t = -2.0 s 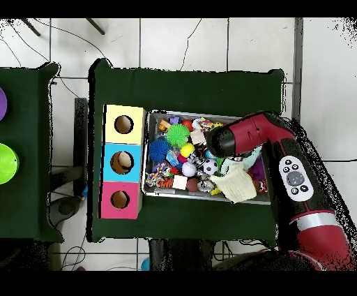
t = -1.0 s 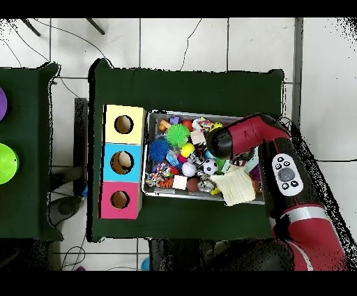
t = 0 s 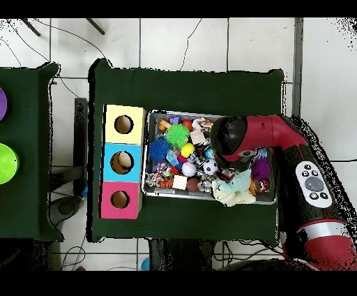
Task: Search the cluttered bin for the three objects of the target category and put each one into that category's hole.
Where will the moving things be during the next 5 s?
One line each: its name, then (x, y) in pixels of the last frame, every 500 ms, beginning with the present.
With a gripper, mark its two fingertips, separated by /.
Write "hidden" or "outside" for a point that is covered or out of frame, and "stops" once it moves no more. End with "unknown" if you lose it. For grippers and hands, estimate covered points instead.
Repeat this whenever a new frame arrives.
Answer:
light blue cloth: (237, 174) (225, 183) (217, 188) (213, 189) (209, 189) (199, 179) (191, 170) (187, 157) (185, 152) (185, 150) (185, 149)
gripper: (229, 180)/(229, 180) (215, 190)/(215, 190) (203, 189)/(203, 189) (204, 191)/(204, 191) (196, 189)/(196, 189) (187, 171)/(187, 171) (181, 153)/(181, 153) (173, 147)/(173, 147) (170, 144)/(172, 141) (170, 148)/(174, 138) (179, 147)/(183, 136)

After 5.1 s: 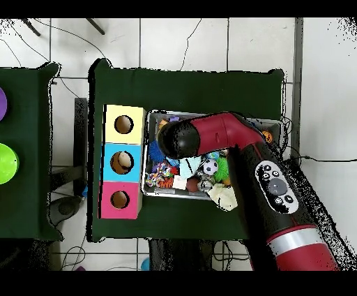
gripper: (180, 147)/(184, 136) (190, 140)/(194, 130) (207, 131)/(211, 121) (218, 123)/(222, 112) (220, 114)/(222, 104) (212, 116)/(212, 105) (198, 117)/(198, 106) (182, 125)/(183, 113) (172, 137)/(173, 126) (155, 151)/(156, 140) (158, 158)/(159, 147)

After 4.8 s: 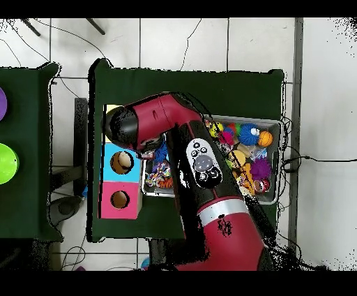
gripper: (155, 156)/(156, 145) (161, 161)/(162, 150) (165, 165)/(166, 154) (164, 171)/(165, 161) (161, 175)/(162, 165) (162, 172)/(162, 172) (162, 172)/(162, 172) (161, 173)/(161, 171) (160, 177)/(162, 167) (160, 175)/(161, 165) (157, 172)/(159, 163)

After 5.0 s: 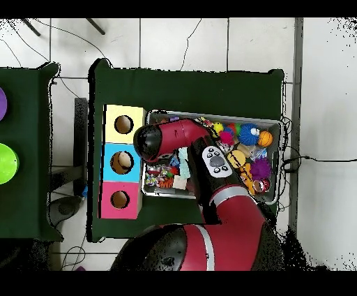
gripper: (157, 172)/(159, 163) (155, 169)/(155, 169) (155, 169)/(155, 169) (157, 165)/(157, 165) (162, 157)/(162, 157) (171, 146)/(171, 146) (171, 145)/(171, 145) (164, 149)/(164, 149) (166, 156)/(166, 156) (168, 165)/(168, 165) (169, 176)/(169, 173)

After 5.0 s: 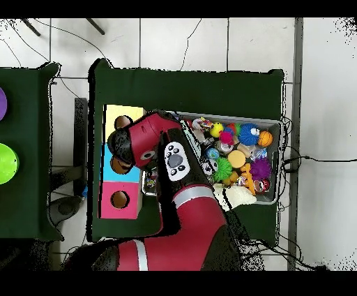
gripper: (169, 175)/(169, 173) (167, 181)/(167, 171) (165, 184)/(166, 175) (165, 188)/(166, 178) (165, 190)/(165, 180) (166, 189)/(167, 179) (164, 185)/(165, 176) (163, 186)/(164, 177) (162, 183)/(162, 181) stops

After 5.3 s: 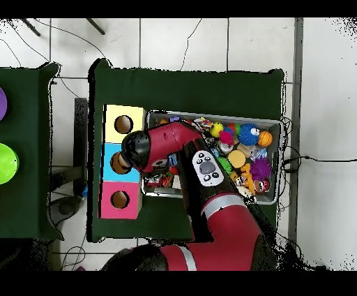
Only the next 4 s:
orange striped toy tiger: (163, 182) (153, 180) (146, 187) (139, 201) hidden hidden hidden hidden hidden
gripper: (160, 182)/(160, 180) (151, 179)/(152, 177) (140, 184)/(140, 181) (135, 199)/(136, 197) (122, 211)/(123, 209) (103, 205)/(103, 203) (99, 207)/(100, 205) stops

